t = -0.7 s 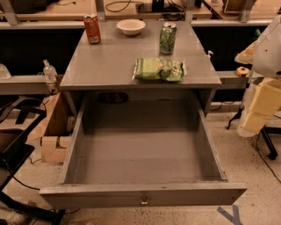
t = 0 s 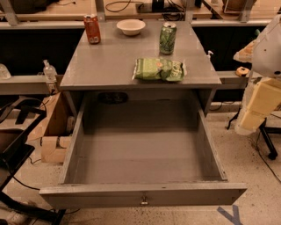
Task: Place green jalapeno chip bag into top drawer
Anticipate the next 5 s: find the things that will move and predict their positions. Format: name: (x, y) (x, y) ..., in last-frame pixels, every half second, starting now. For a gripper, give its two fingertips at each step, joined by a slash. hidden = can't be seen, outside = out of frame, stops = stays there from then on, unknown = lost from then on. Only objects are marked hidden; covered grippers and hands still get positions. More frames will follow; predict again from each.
robot gripper with yellow fingers: (234, 58)/(241, 131) (224, 47)/(229, 117) (214, 37)/(217, 103) (206, 31)/(207, 93) (200, 32)/(202, 90) (196, 31)/(198, 85) (190, 32)/(192, 83) (183, 34)/(184, 83) (172, 45)/(174, 84) (162, 60)/(165, 85) (159, 64)/(161, 80)

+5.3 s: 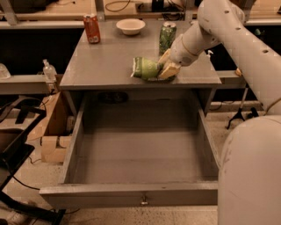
green jalapeno chip bag: (155, 69) (156, 69) (155, 63) (154, 57) (153, 57) (165, 73) (175, 100) (172, 118) (170, 122) (169, 133) (165, 163)
robot gripper with yellow fingers: (159, 64)/(160, 77) (159, 63)/(160, 76) (161, 54)/(162, 67) (163, 44)/(163, 59) (163, 42)/(163, 59) (174, 57)/(175, 73) (184, 82)/(186, 98) (179, 104)/(180, 116) (176, 110)/(177, 122) (175, 108)/(177, 126) (175, 103)/(176, 138)

